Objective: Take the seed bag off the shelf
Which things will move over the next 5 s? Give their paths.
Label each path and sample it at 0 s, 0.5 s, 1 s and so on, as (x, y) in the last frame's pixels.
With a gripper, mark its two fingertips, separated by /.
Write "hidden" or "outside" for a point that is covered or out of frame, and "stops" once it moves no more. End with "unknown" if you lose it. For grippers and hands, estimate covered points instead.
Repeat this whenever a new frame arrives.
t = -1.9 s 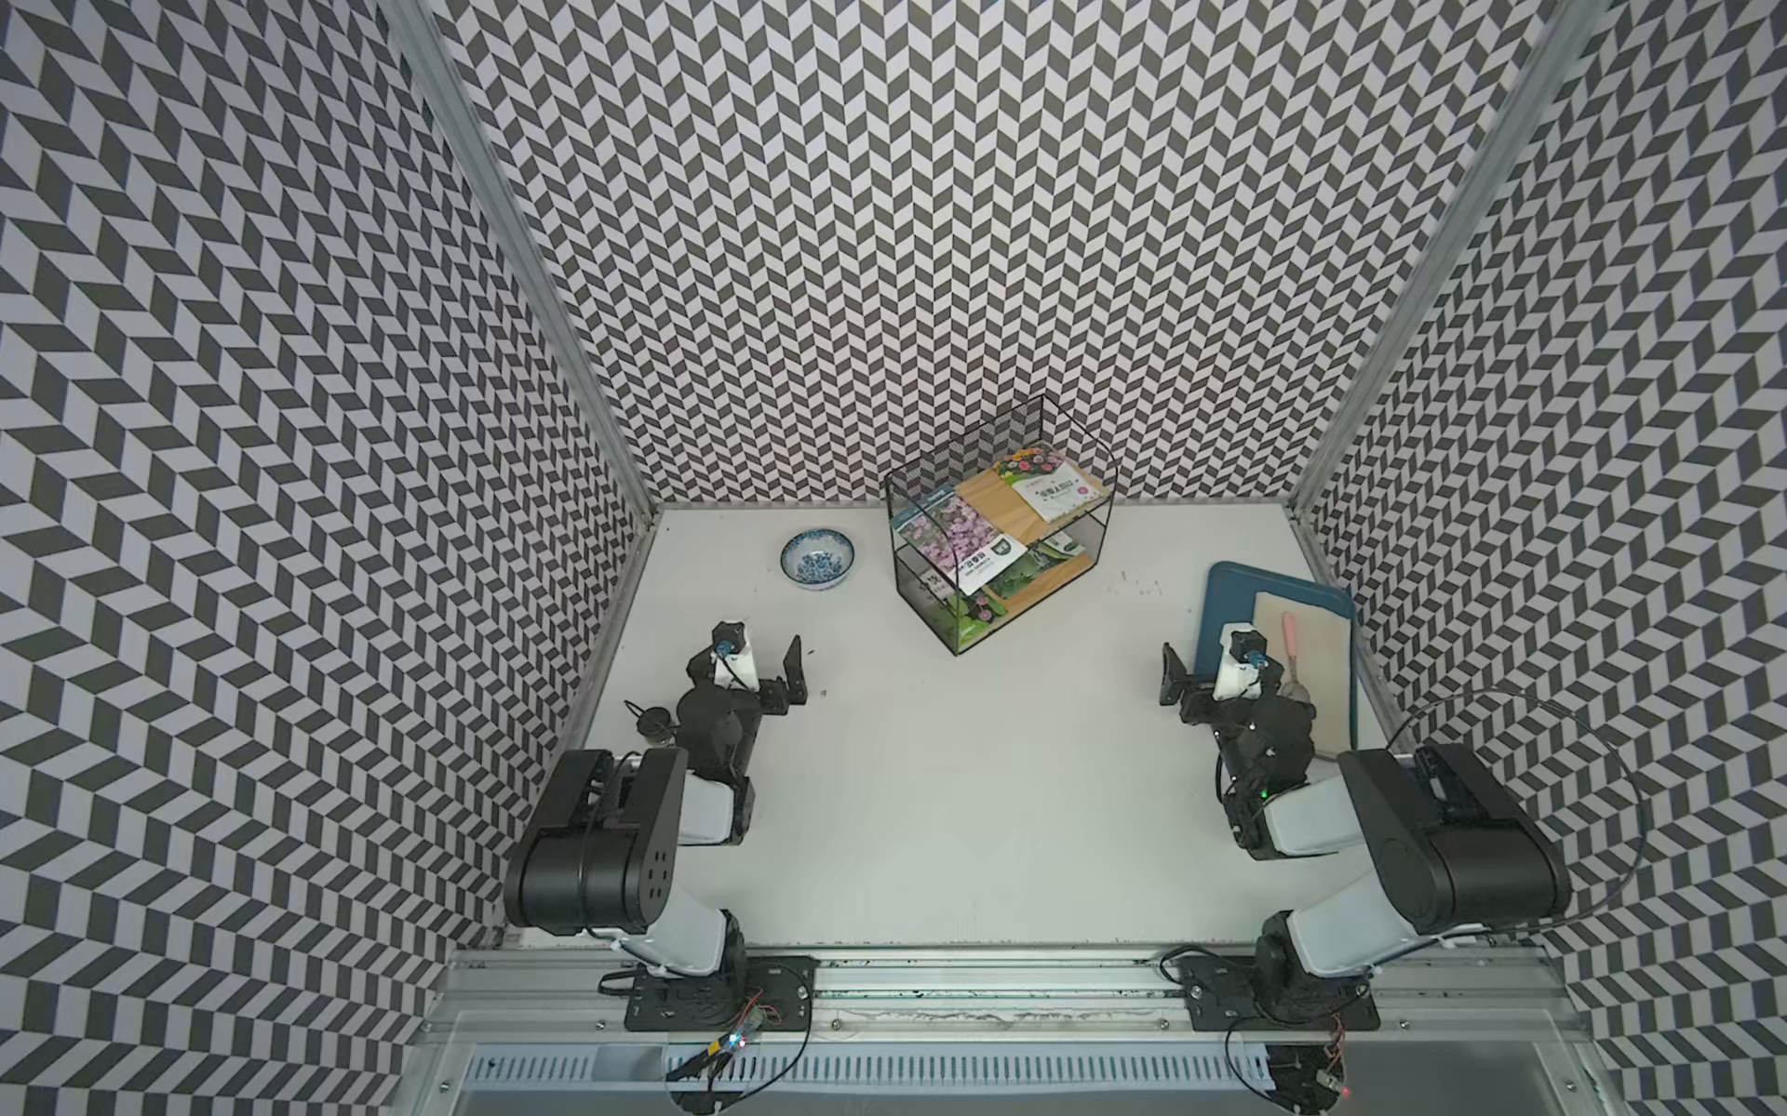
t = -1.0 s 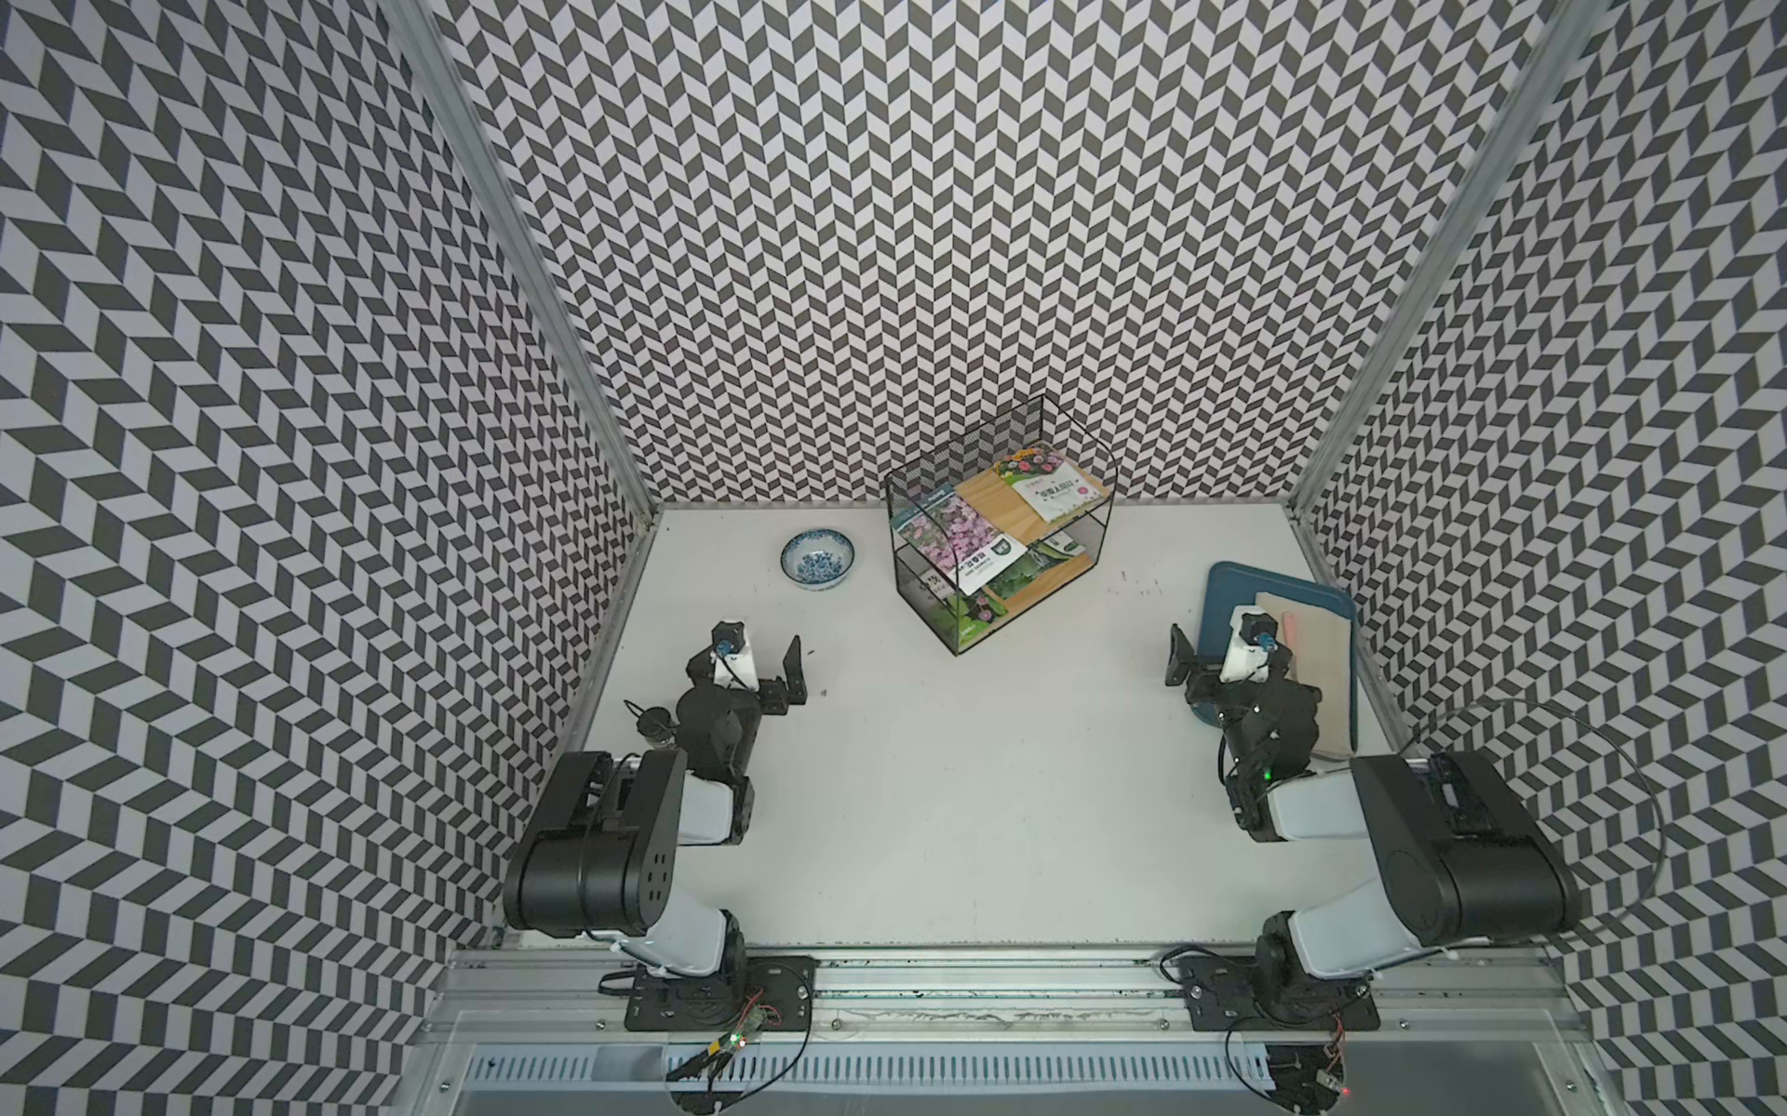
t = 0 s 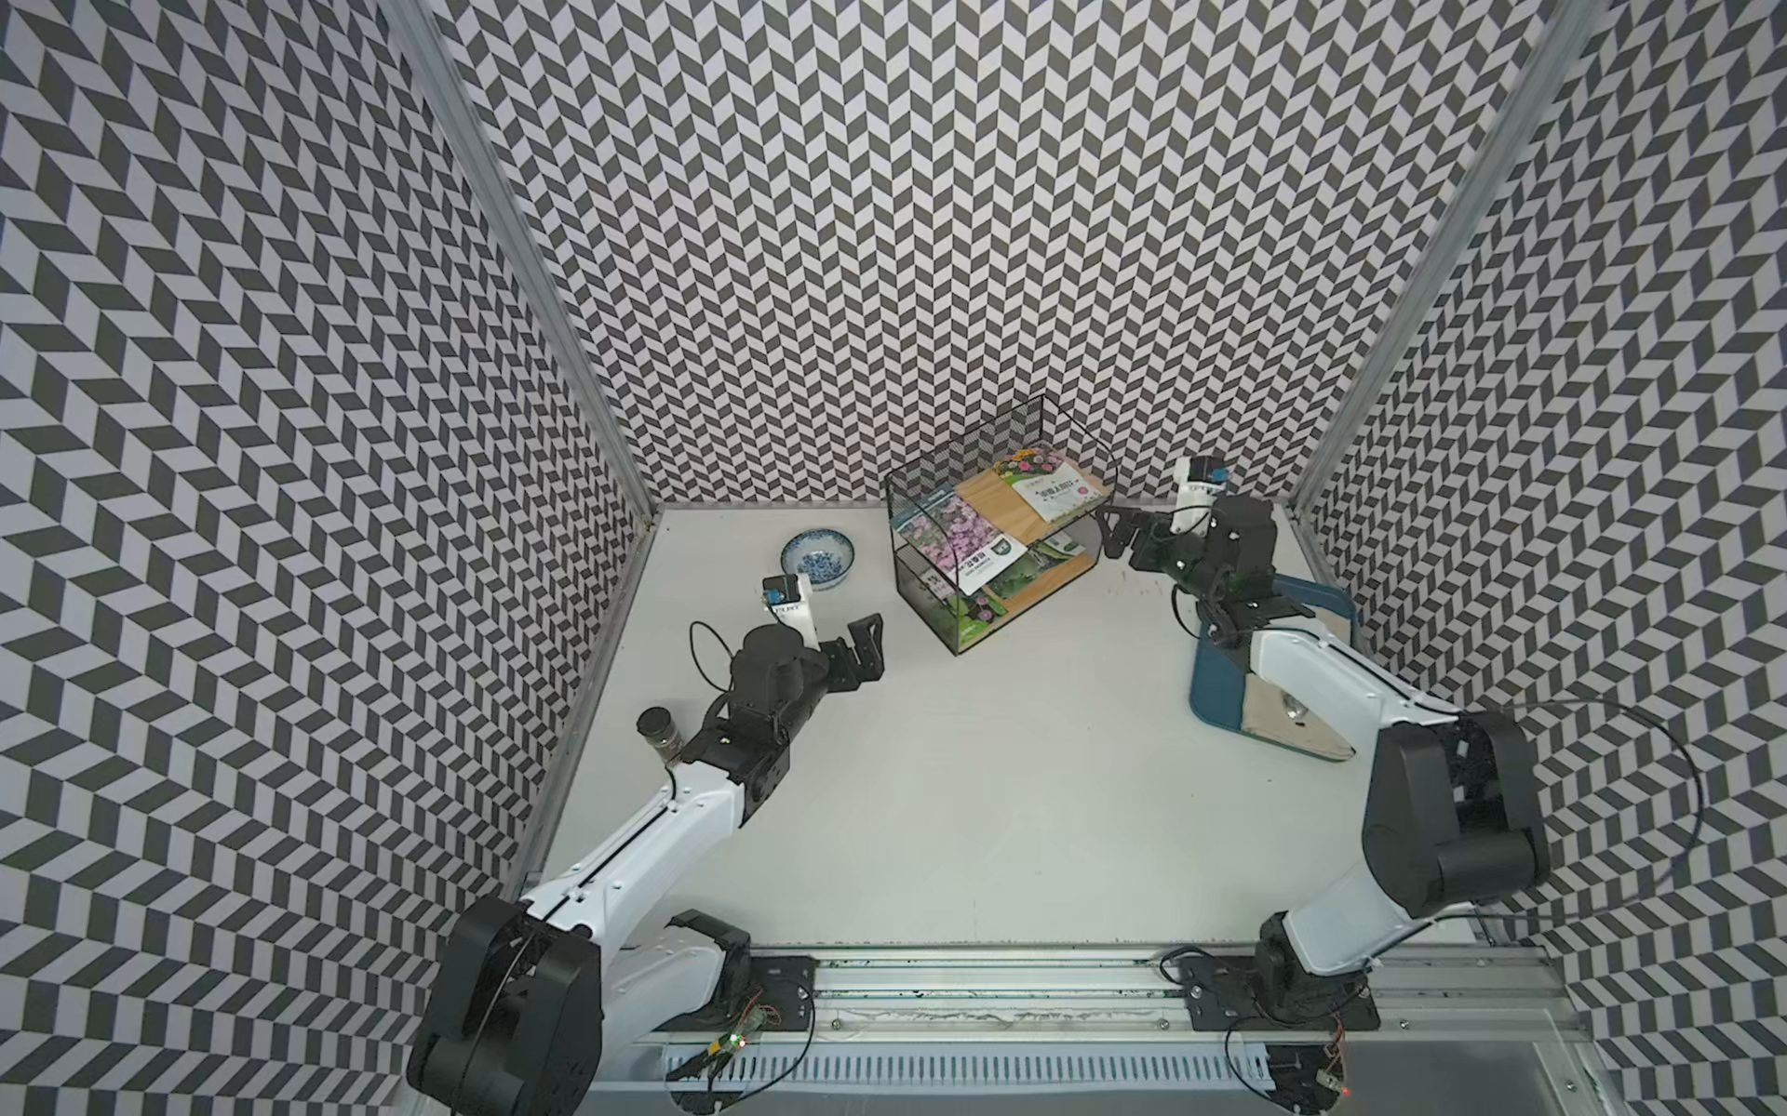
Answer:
robot's left gripper: (816, 627)/(879, 618) (878, 586)/(939, 578) (936, 554)/(998, 550) (928, 547)/(992, 544) (894, 529)/(958, 527) (908, 512)/(970, 516) (882, 532)/(945, 534) (822, 549)/(890, 544) (841, 607)/(902, 604) (828, 623)/(888, 618) (821, 631)/(880, 624)
robot's right gripper: (1098, 510)/(1152, 517) (1080, 484)/(1133, 482) (1078, 455)/(1131, 451) (1063, 461)/(1100, 455) (1079, 492)/(1103, 488) (1081, 528)/(1106, 521) (1101, 519)/(1148, 516) (1110, 560)/(1159, 559) (997, 590)/(1039, 587) (952, 579)/(985, 586) (931, 572)/(960, 589)

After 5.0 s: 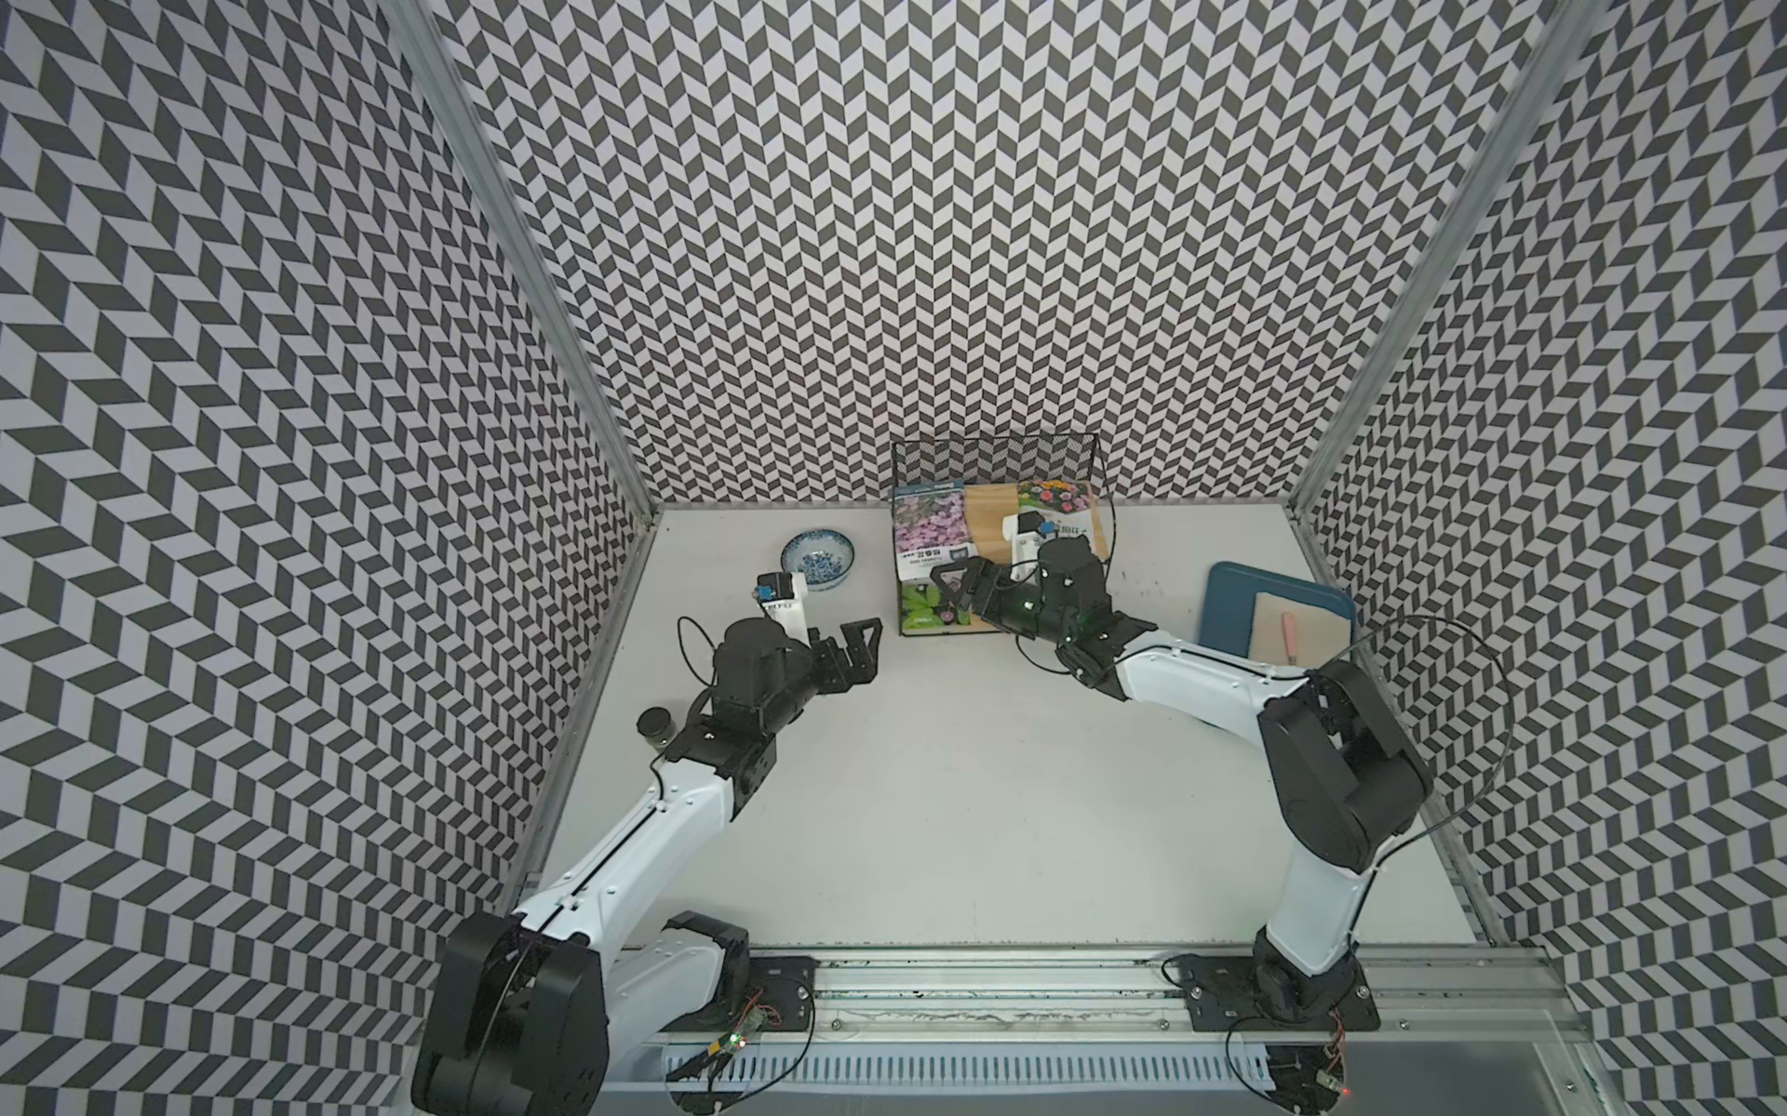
seed bag with purple flowers: (935, 530) (930, 527) (930, 525) (933, 525) (937, 529) (941, 533) (981, 577) (1077, 703) (1061, 706) stops
robot's right gripper: (931, 572)/(960, 589) (920, 554)/(944, 572) (925, 556)/(940, 569) (934, 558)/(945, 572) (934, 547)/(941, 557) (938, 549)/(939, 550) (990, 608)/(991, 609) (1087, 764)/(1088, 765) (1096, 772)/(1104, 781) (1048, 616)/(1087, 642) (1000, 507)/(1052, 527)

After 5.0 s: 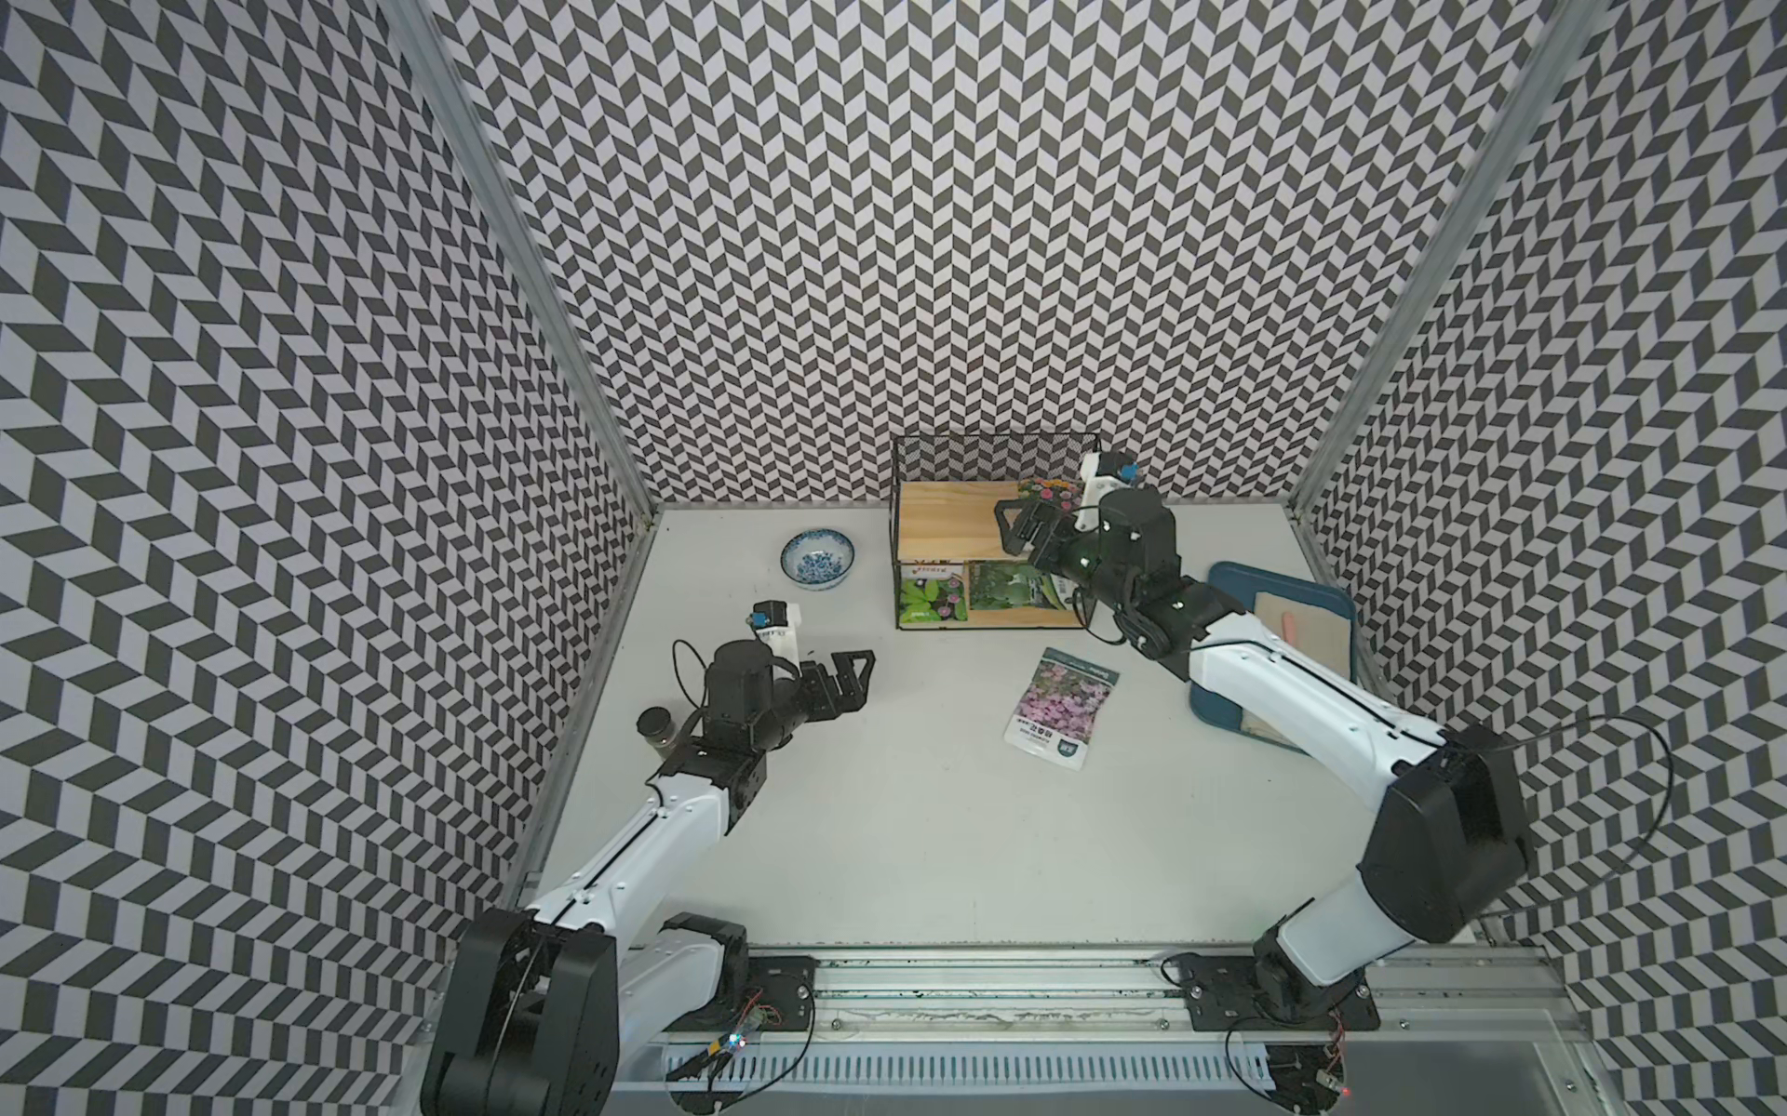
white seed bag with multicoloured flowers: (1055, 513) (1055, 513) hidden (1050, 513) (1050, 512) (1050, 509) (1064, 562) (1099, 661) (1023, 679) (992, 694) (979, 714)
robot's right gripper: (1000, 506)/(1052, 527) (993, 510)/(1059, 514) (1002, 523)/(1068, 520) (1011, 523)/(1052, 521) (1030, 520)/(1036, 520) (1036, 522)/(1040, 521) (1062, 570)/(1068, 569) (1130, 679)/(1135, 679) (1021, 695)/(1026, 694) (944, 735)/(973, 722) (926, 729)/(973, 712)

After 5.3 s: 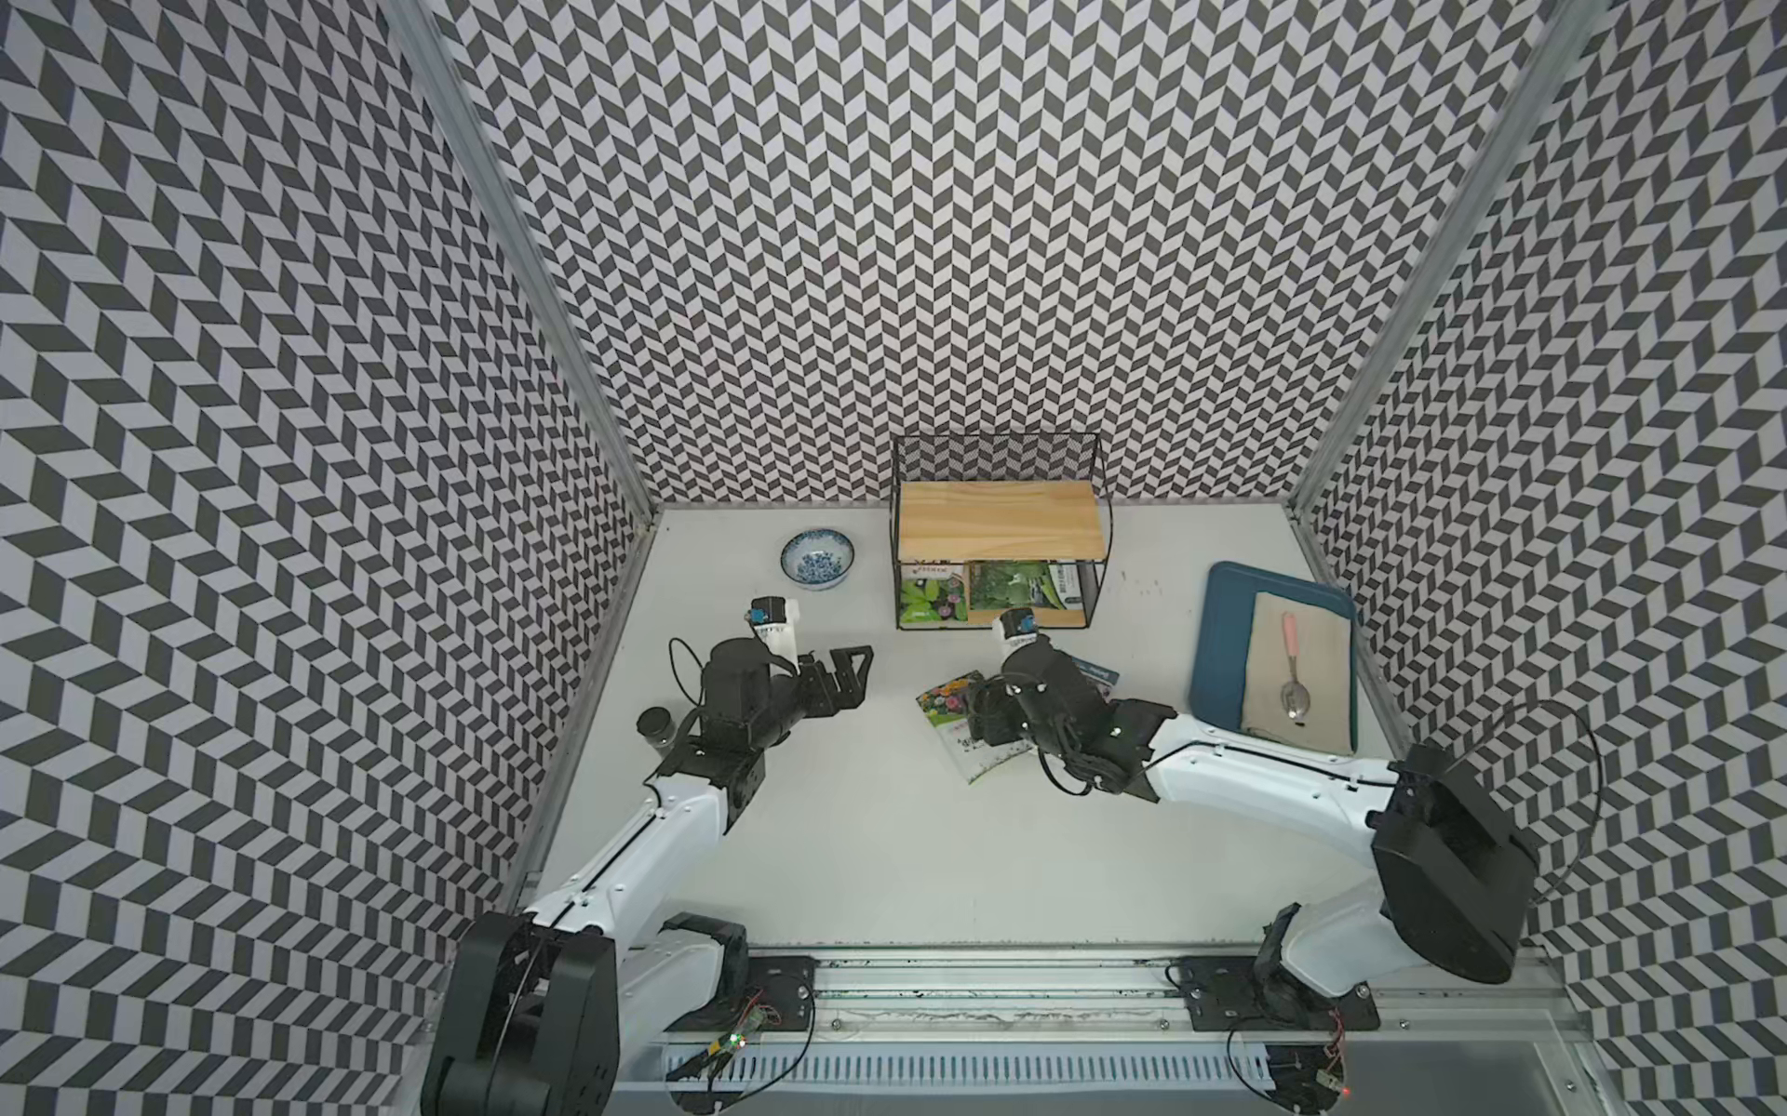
robot's left gripper: (816, 659)/(872, 652) (819, 659)/(875, 655) (857, 684)/(916, 689) (892, 655)/(950, 652) (932, 662)/(964, 655) (945, 638)/(966, 630) (949, 637)/(967, 626) (950, 632)/(966, 620) (952, 616)/(968, 604) (959, 622)/(977, 613) (950, 592)/(979, 593)
robot's right gripper: (962, 692)/(1007, 684) (950, 648)/(989, 648) (947, 630)/(986, 627) (1038, 676)/(1079, 680) (1048, 686)/(1088, 690) (1051, 701)/(1091, 705) stops

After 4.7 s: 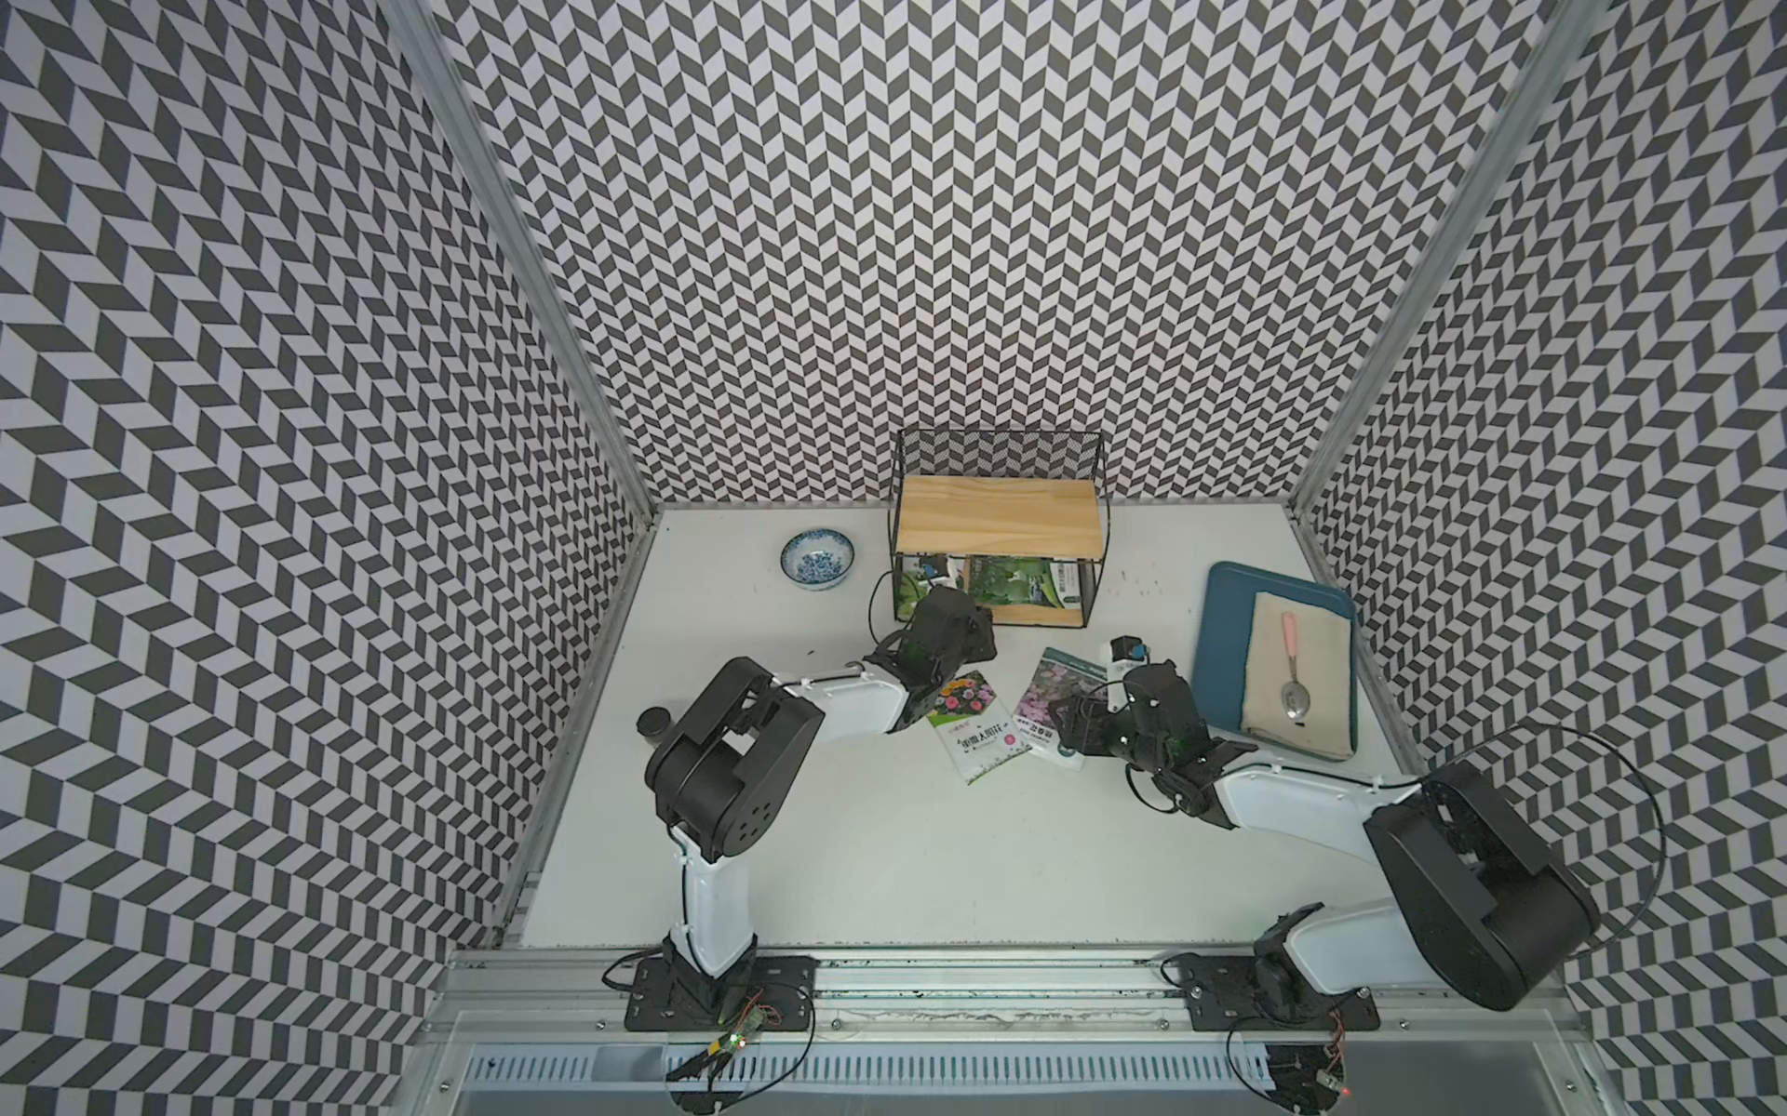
robot's left gripper: (967, 616)/(990, 611) (941, 604)/(972, 605) (916, 646)/(946, 648) (877, 621)/(909, 619) (869, 622)/(904, 620) (890, 599)/(923, 598) (905, 604)/(937, 605) (929, 623)/(967, 625) (941, 621)/(978, 618) (954, 608)/(993, 606) (951, 605)/(990, 603)
robot's right gripper: (1049, 708)/(1087, 711) (1049, 708)/(1087, 710) (1049, 708)/(1087, 710) (990, 652)/(1026, 649) (966, 642)/(1003, 640) (948, 613)/(985, 609) (966, 638)/(1004, 636) (1018, 655)/(1058, 654) (1047, 686)/(1087, 687) stops

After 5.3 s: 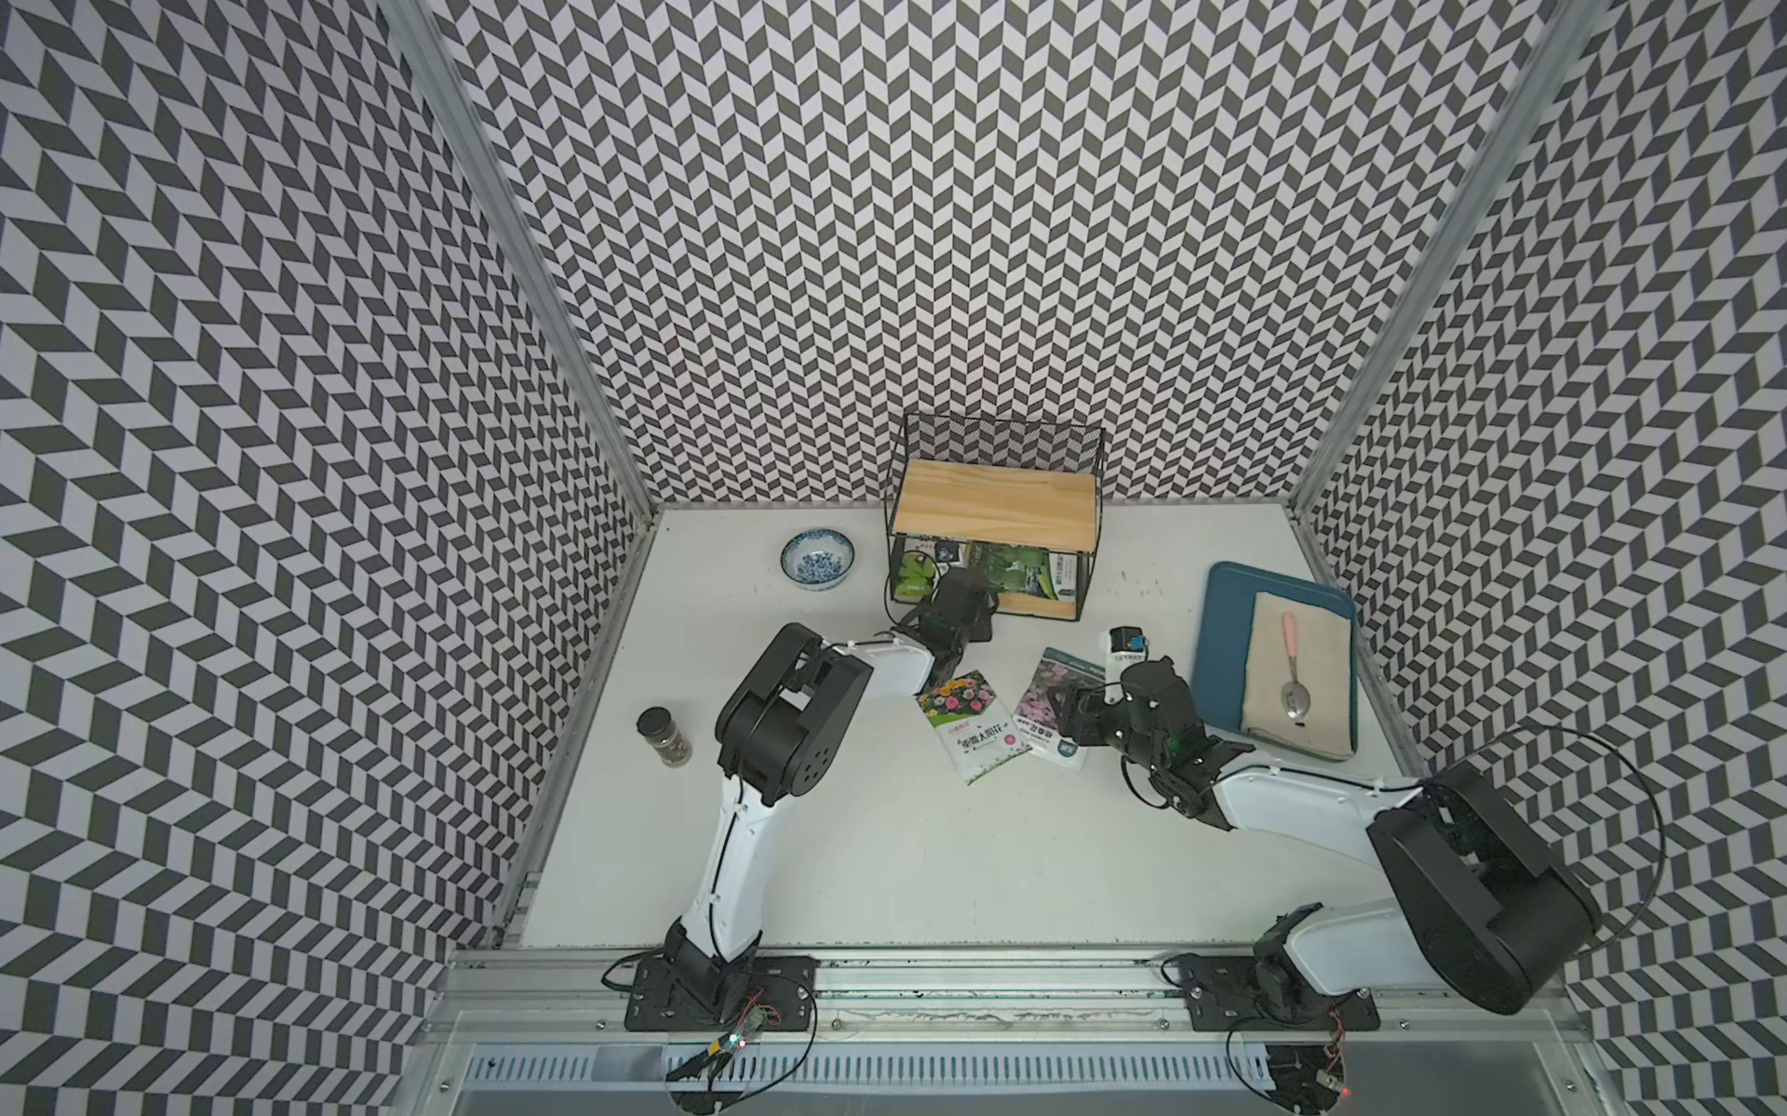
robot's left gripper: (951, 599)/(982, 597) (958, 617)/(962, 616) (905, 611)/(951, 609) (855, 545)/(911, 544) (884, 479)/(931, 481) (910, 511)/(930, 511) (908, 524)/(924, 524) (885, 542)/(931, 539) (818, 612)/(883, 599) (840, 676)/(903, 668) (837, 692)/(899, 685)
robot's right gripper: (1049, 692)/(1088, 693) (1049, 694)/(1089, 695) (1049, 693)/(1089, 694) (1050, 687)/(1091, 688) (1049, 689)/(1090, 690) (1050, 691)/(1091, 691) (1052, 692)/(1092, 693) (1048, 694)/(1088, 693) (996, 648)/(1030, 649) (966, 639)/(989, 648) (955, 609)/(975, 617)

